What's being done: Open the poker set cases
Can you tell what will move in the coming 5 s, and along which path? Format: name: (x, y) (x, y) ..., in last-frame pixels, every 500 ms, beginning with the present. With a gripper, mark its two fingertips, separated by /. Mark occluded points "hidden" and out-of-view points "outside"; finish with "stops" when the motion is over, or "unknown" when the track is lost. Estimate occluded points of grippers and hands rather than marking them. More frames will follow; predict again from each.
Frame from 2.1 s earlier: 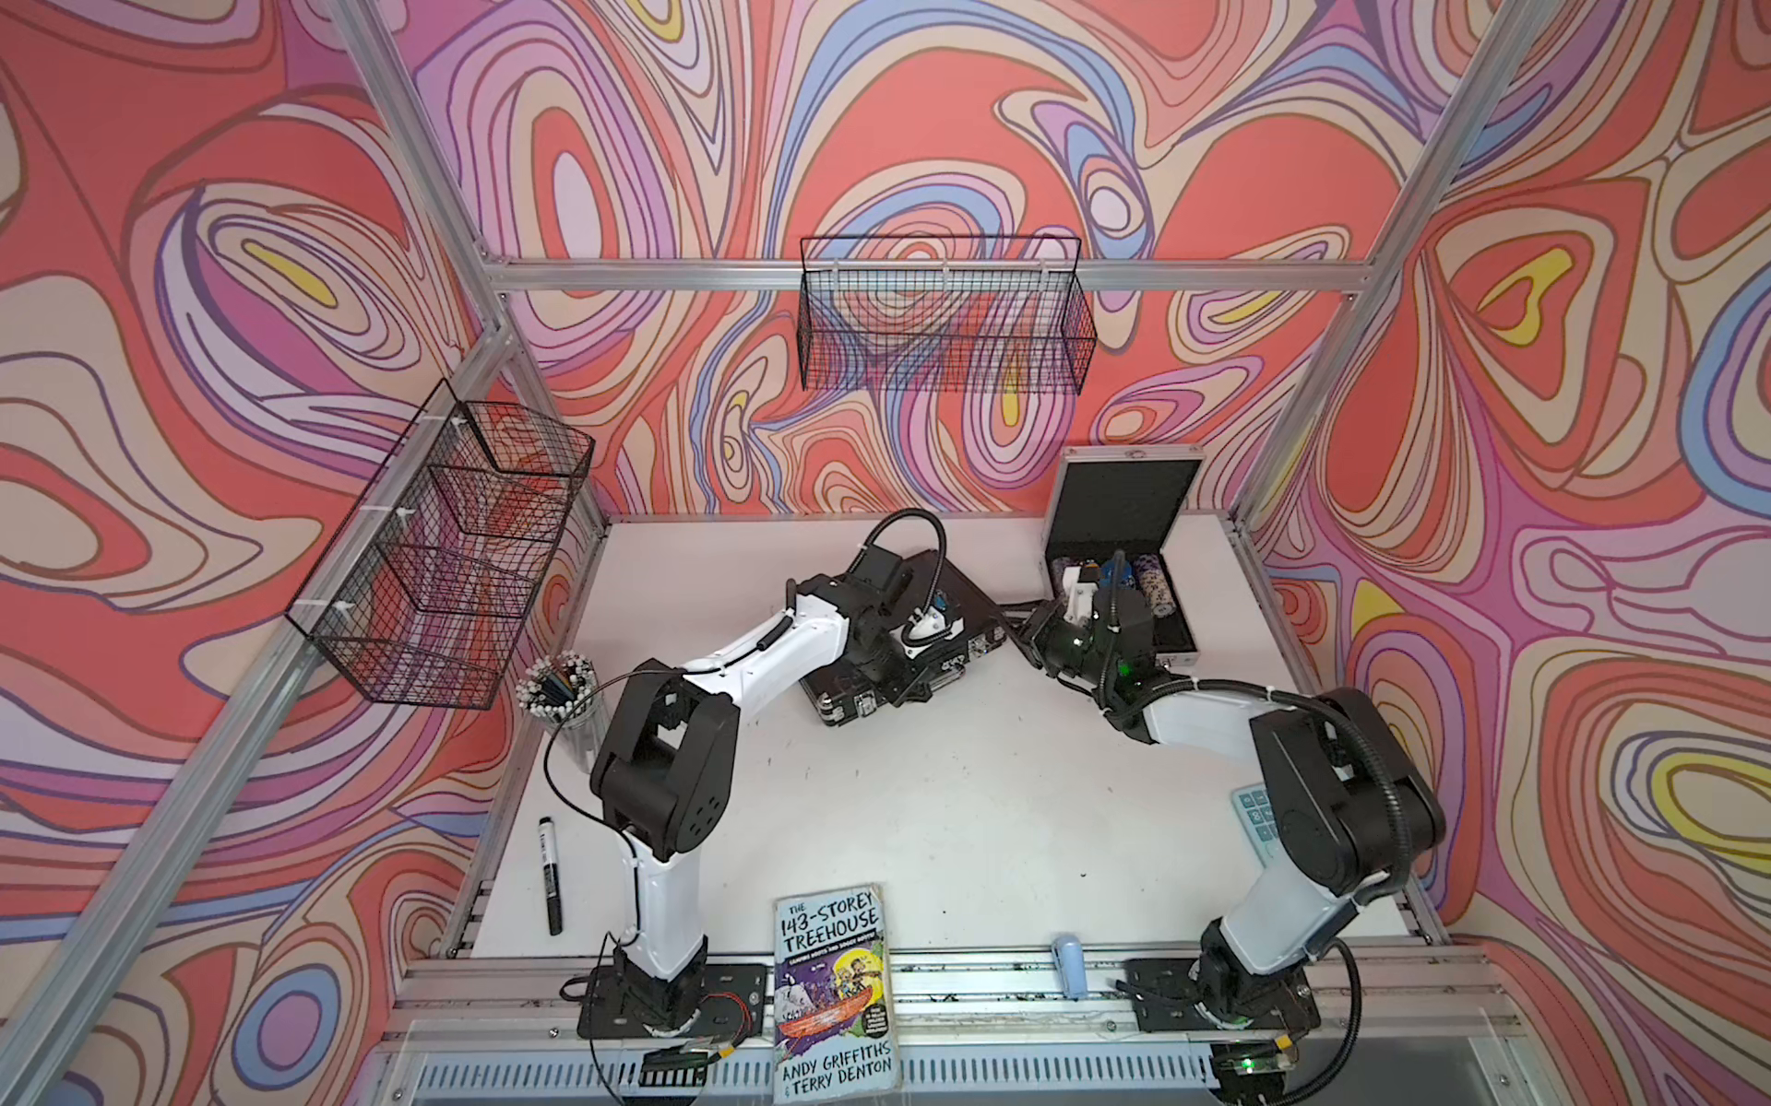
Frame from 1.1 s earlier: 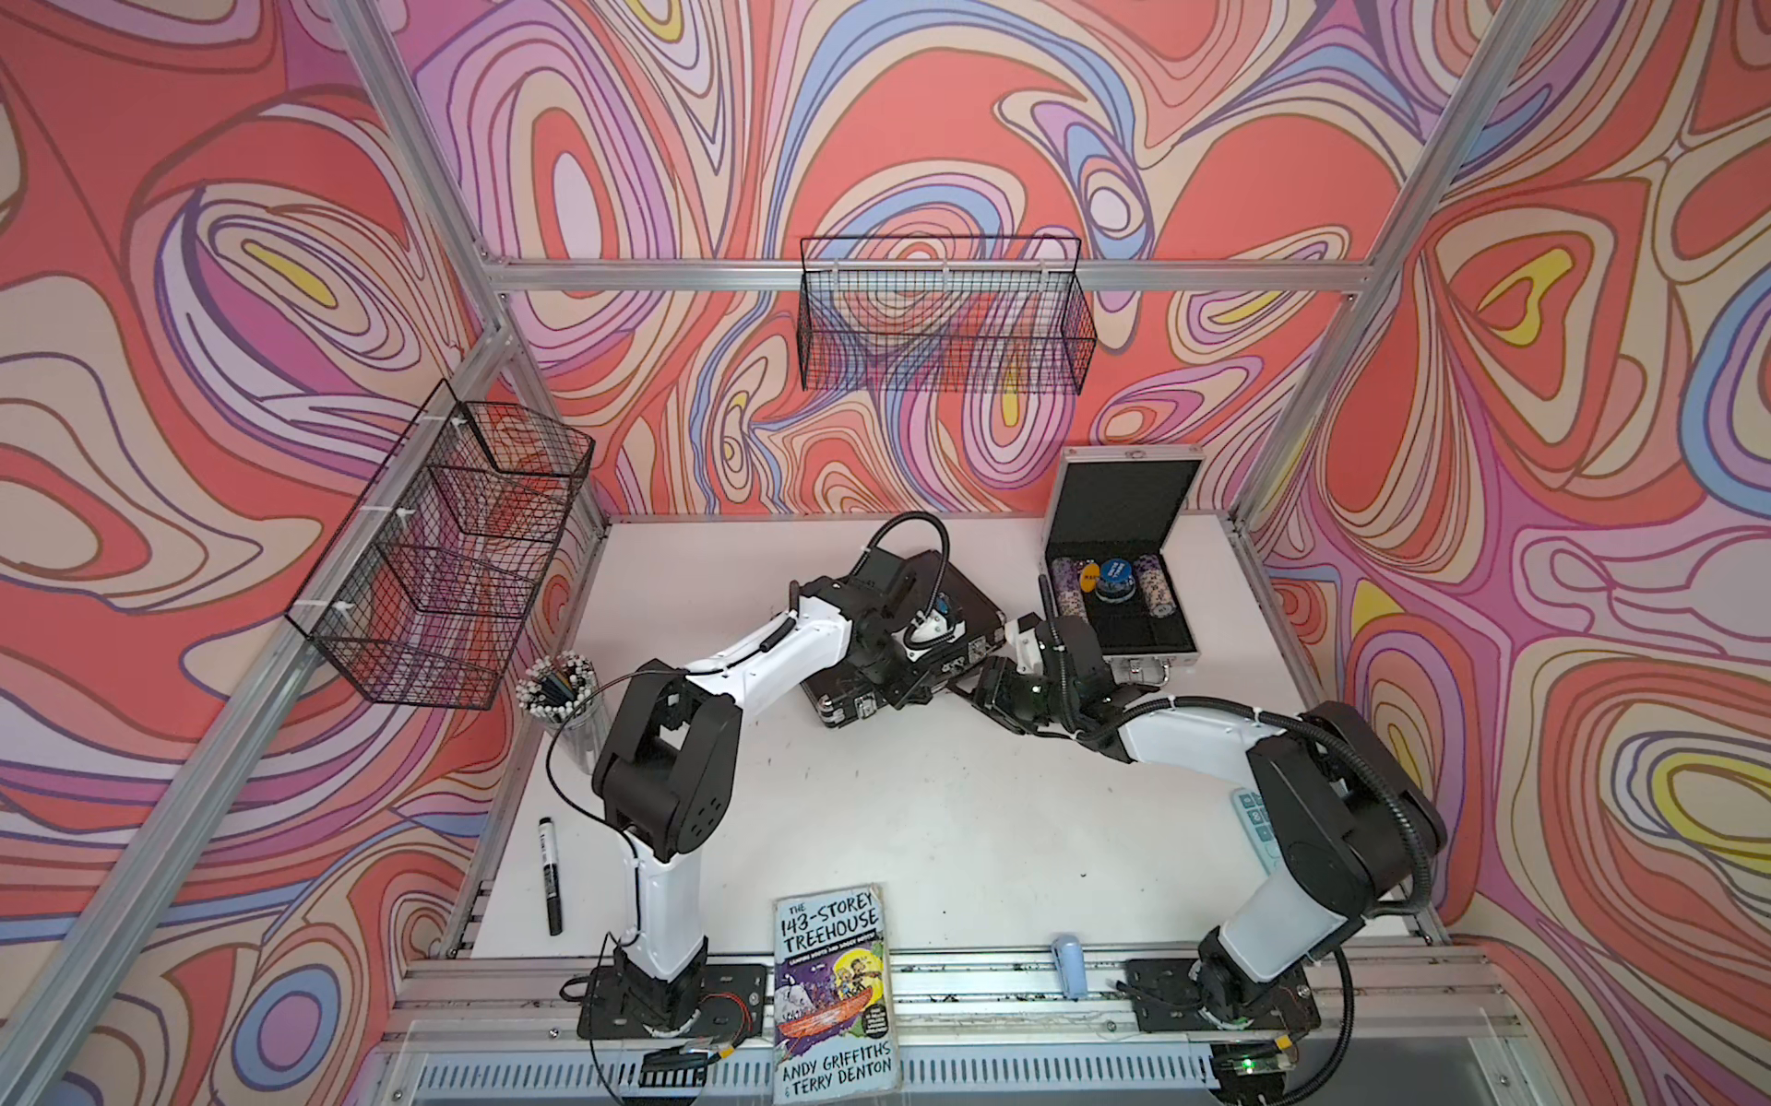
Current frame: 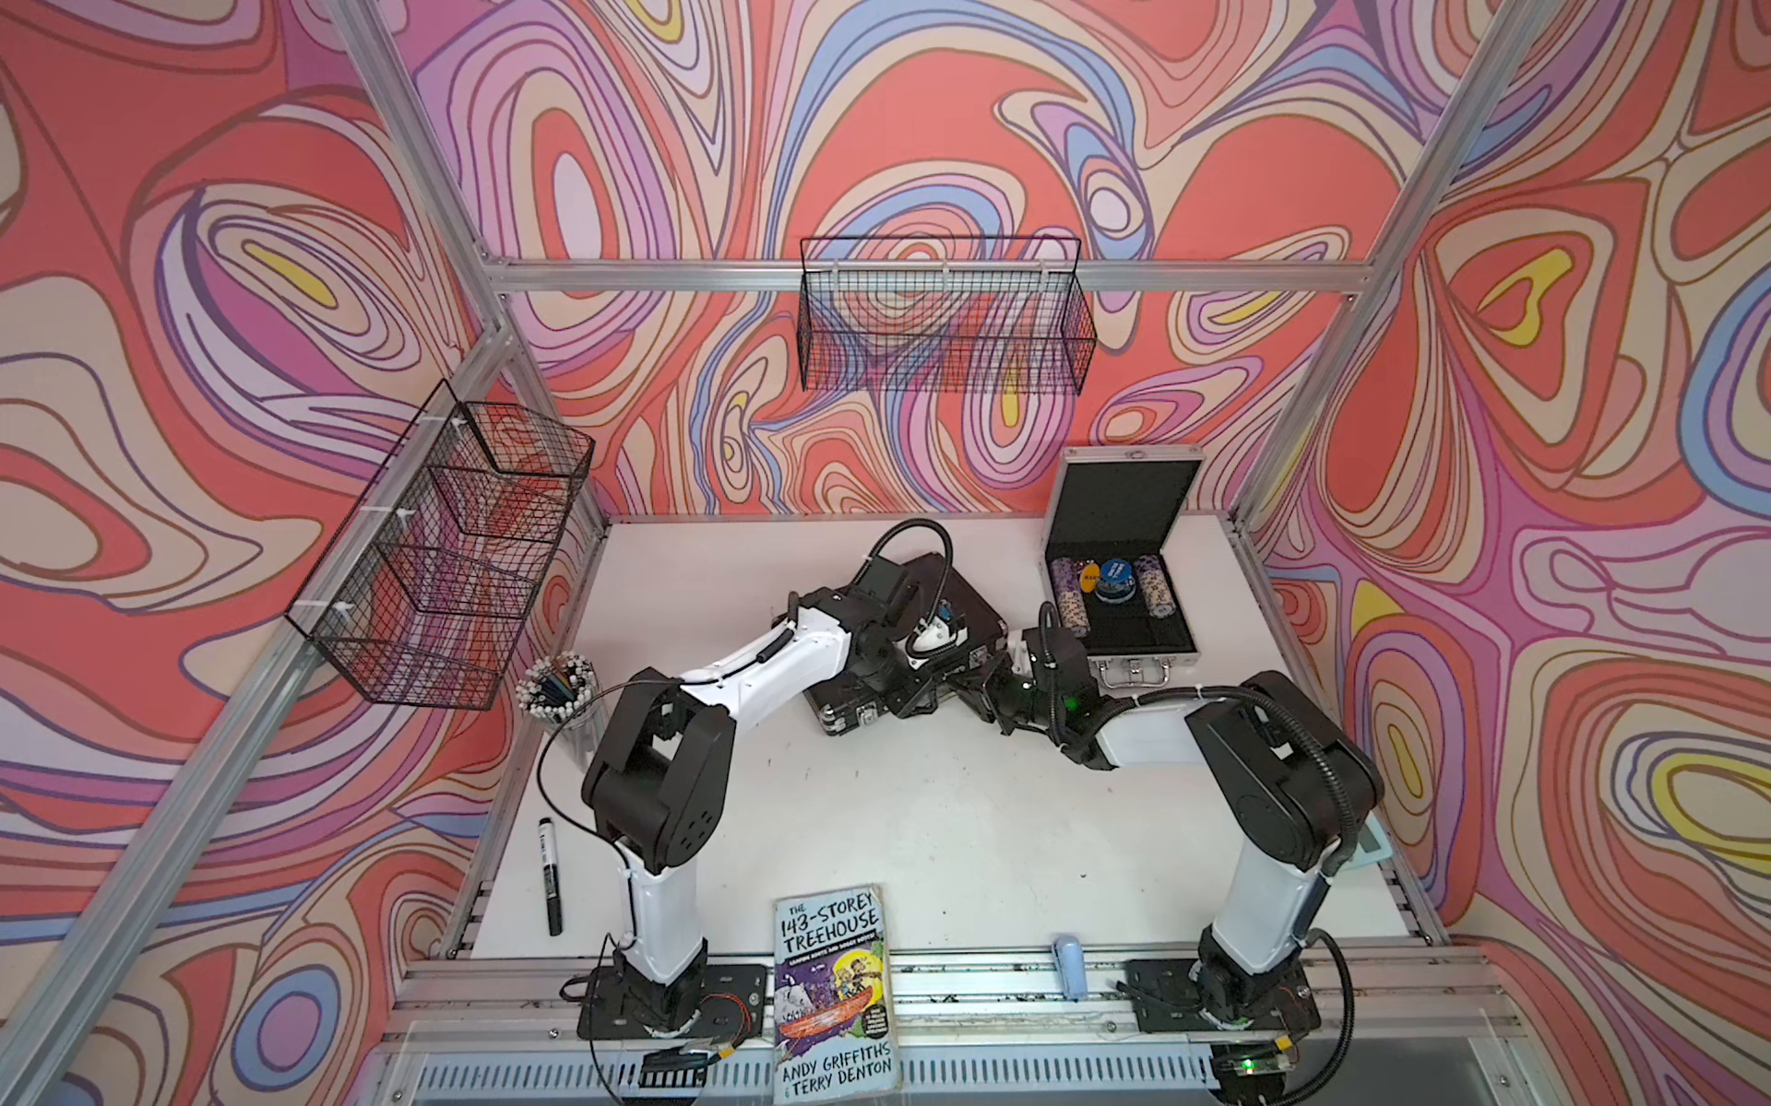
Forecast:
robot's left gripper: (919, 694)/(933, 708) (865, 643)/(897, 673) (843, 641)/(878, 690) (850, 653)/(884, 713) (836, 640)/(862, 698) (846, 650)/(865, 691) (857, 655)/(879, 684) (855, 647)/(881, 703) (853, 642)/(870, 694) (854, 651)/(868, 682) (843, 648)/(866, 678)
robot's right gripper: (948, 679)/(949, 681) (942, 667)/(943, 670) (941, 655)/(942, 658) (942, 646)/(943, 649) (941, 644)/(943, 646) (940, 636)/(941, 639) (941, 641)/(943, 644) (944, 647)/(945, 649) (943, 643)/(944, 645) (940, 634)/(941, 636) (932, 626)/(933, 629)

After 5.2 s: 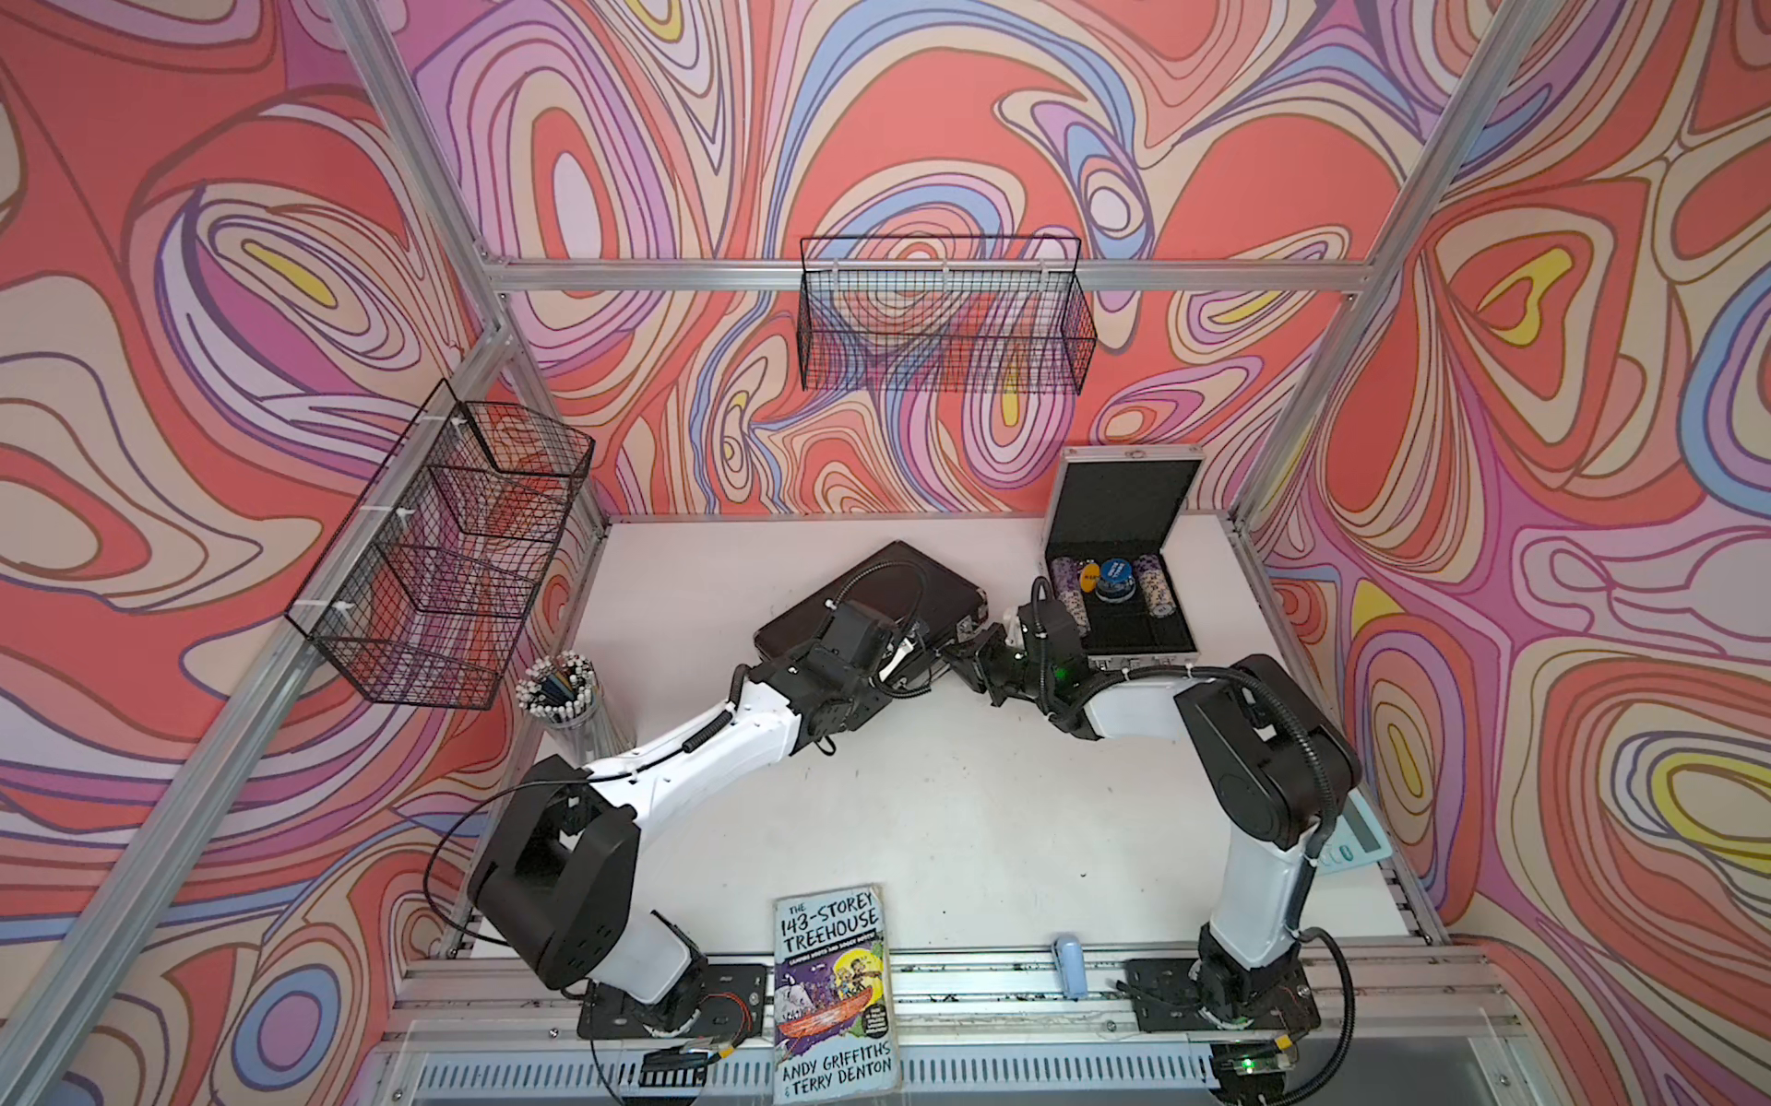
robot's left gripper: (848, 655)/(873, 685) (853, 658)/(885, 707) (864, 663)/(885, 725) (868, 662)/(878, 723) (868, 661)/(874, 707) (863, 663)/(872, 684) (852, 675)/(867, 700) (861, 666)/(882, 727) stops

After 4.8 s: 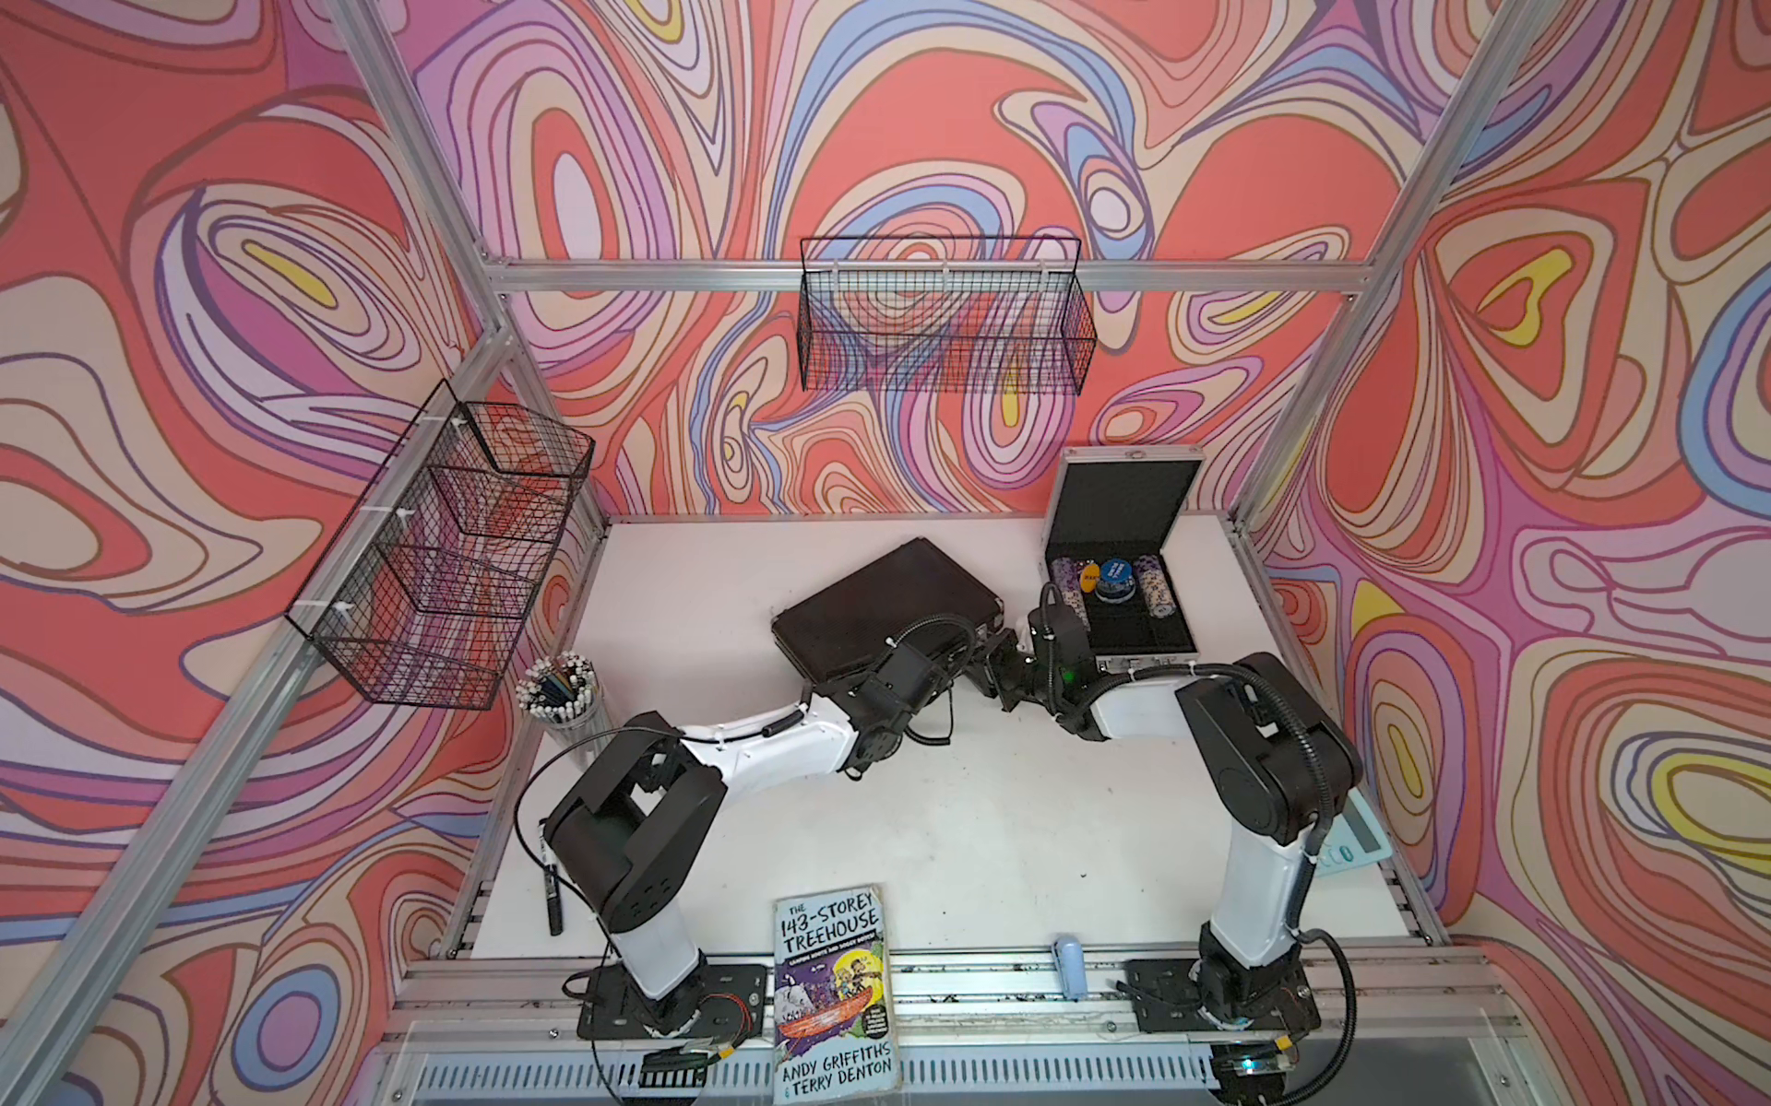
robot's left gripper: (850, 670)/(867, 714) (861, 661)/(877, 719) (868, 663)/(878, 709) (859, 652)/(871, 683) (859, 653)/(875, 685) (860, 668)/(880, 703) (852, 684)/(900, 698) (864, 712)/(911, 707) (857, 689)/(907, 677) (868, 690)/(916, 679) (873, 687)/(917, 676)

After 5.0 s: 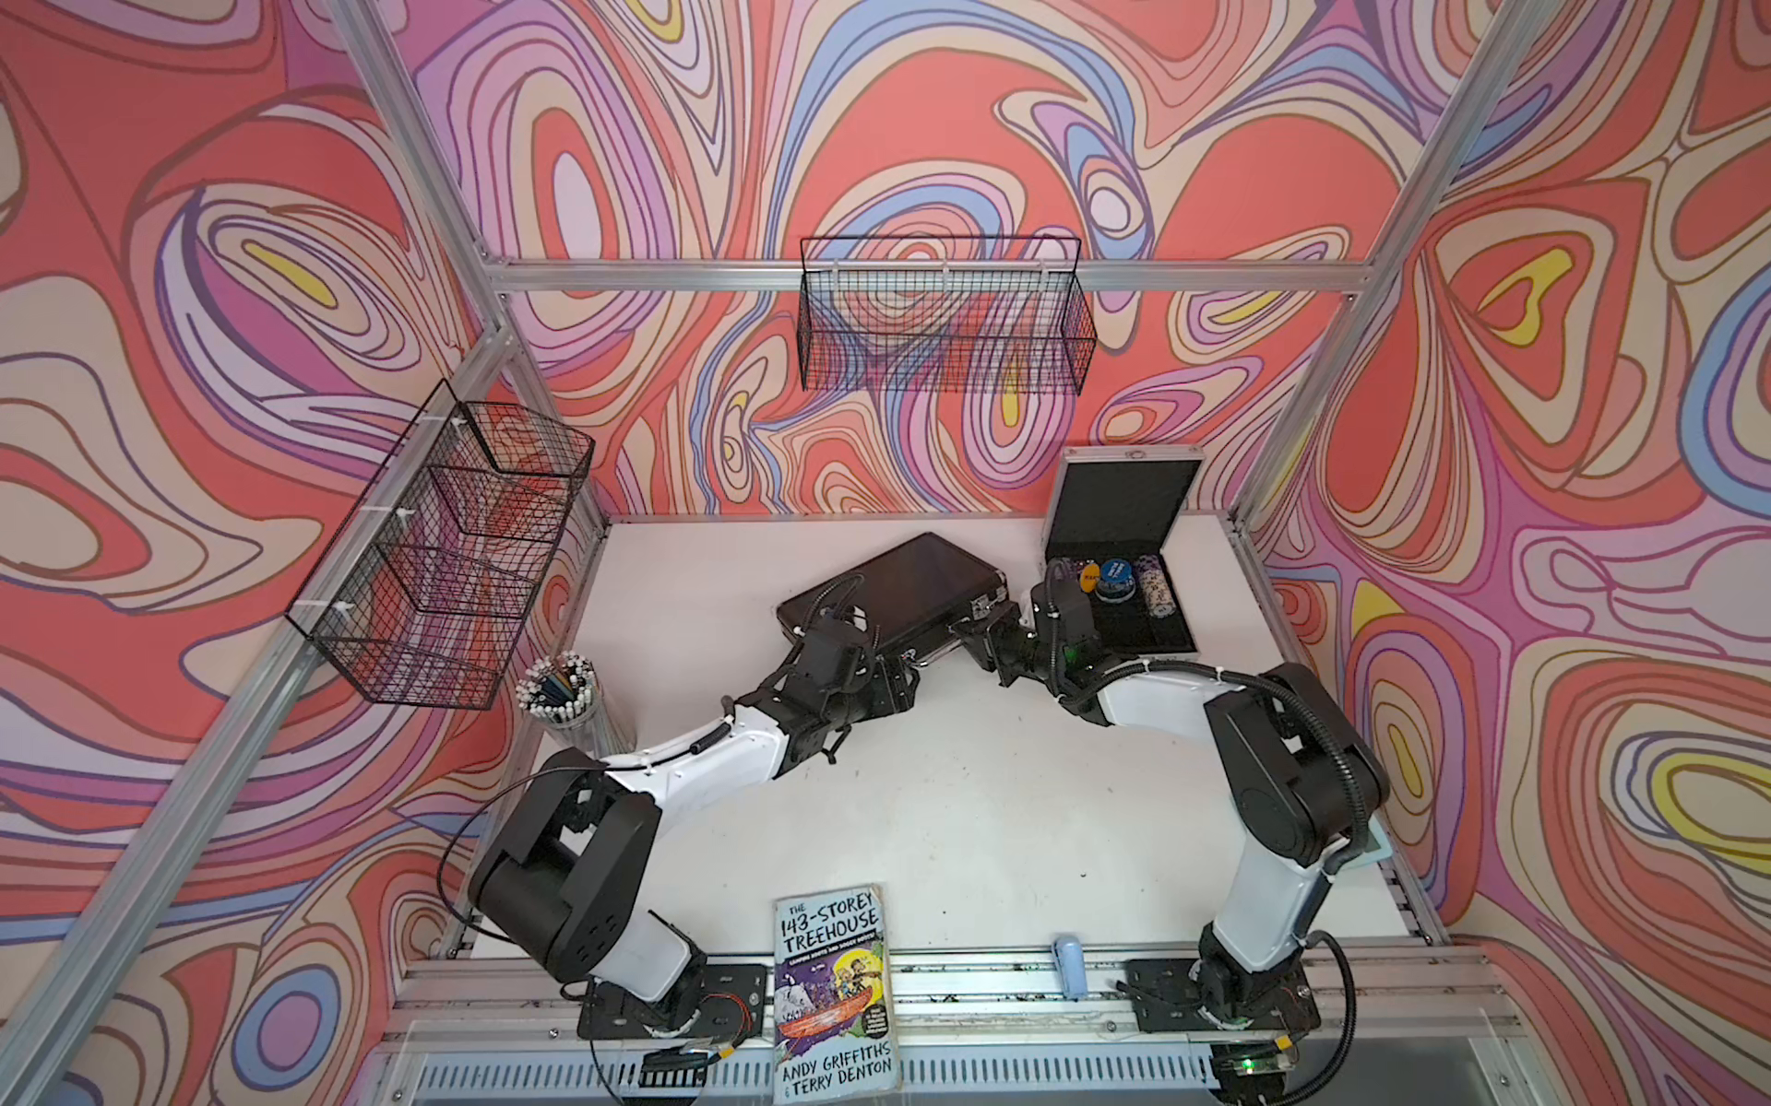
robot's left gripper: (874, 687)/(916, 676) (875, 688)/(914, 680) (876, 693)/(914, 686) (876, 692)/(914, 684) (879, 695)/(914, 687) (876, 693)/(913, 685) (877, 690)/(914, 682) (875, 687)/(912, 678) (876, 672)/(911, 663) (873, 623)/(907, 613) (833, 552)/(868, 543)
robot's right gripper: (954, 627)/(955, 630) (955, 626)/(955, 629) (955, 630)/(955, 633) (954, 629)/(955, 632) (953, 630)/(954, 632) (953, 629)/(954, 632) (951, 627)/(952, 630) (950, 627)/(951, 630) (954, 650)/(955, 653) (954, 654)/(955, 657) (955, 669)/(956, 672)

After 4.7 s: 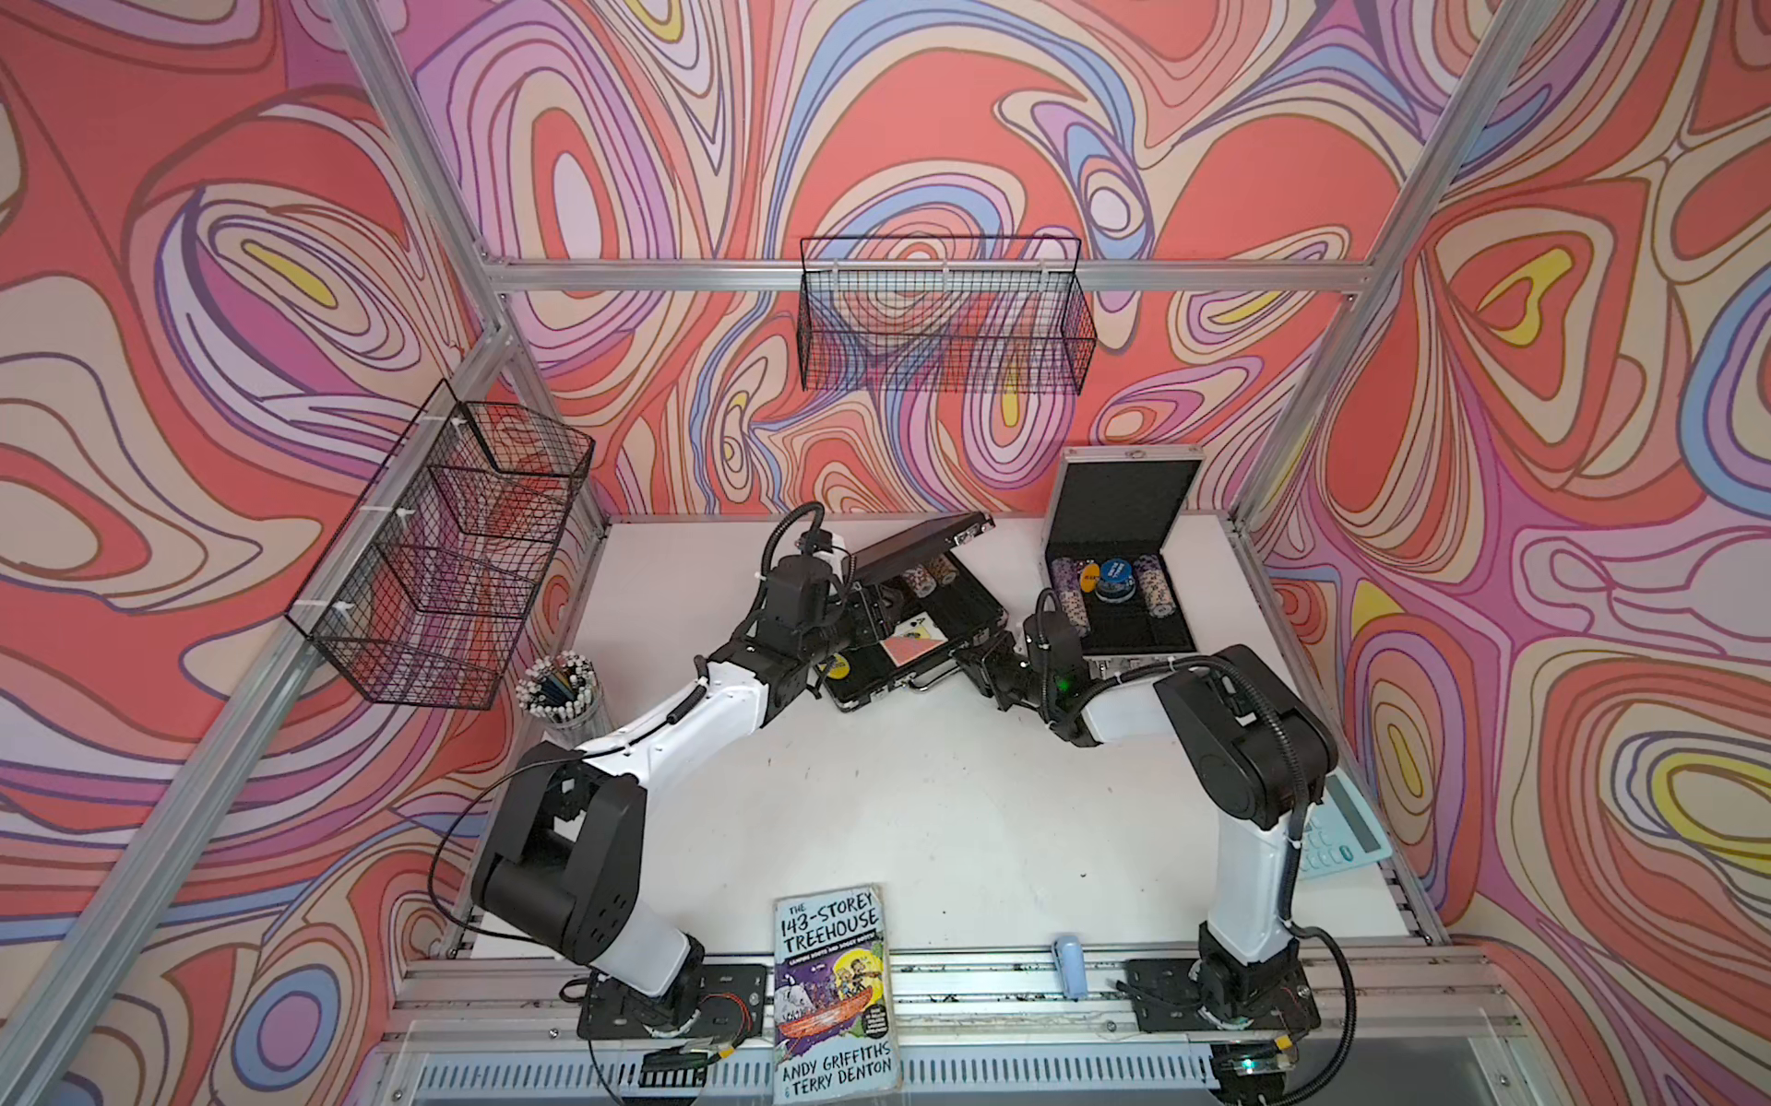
large black poker case: (888, 606) (882, 599) (877, 594) (877, 594) (877, 594) (877, 594) (882, 584) (888, 572) stops
robot's left gripper: (865, 606)/(899, 597) (825, 531)/(859, 522) (838, 510)/(870, 502) (814, 527)/(851, 519) (737, 580)/(774, 563) (744, 596)/(770, 580) (775, 559)/(795, 545) (830, 539)/(849, 528) (821, 555)/(850, 540) (743, 543)/(802, 530) (644, 663)/(715, 643)
robot's right gripper: (954, 655)/(955, 658) (955, 682)/(956, 684) (943, 707)/(947, 714) (948, 695)/(969, 714) (976, 603)/(999, 611) (985, 638)/(996, 639) (984, 645)/(987, 646) (988, 645)/(990, 645) (989, 641)/(1004, 649) (1044, 577)/(1073, 589) (1161, 600)/(1217, 629)

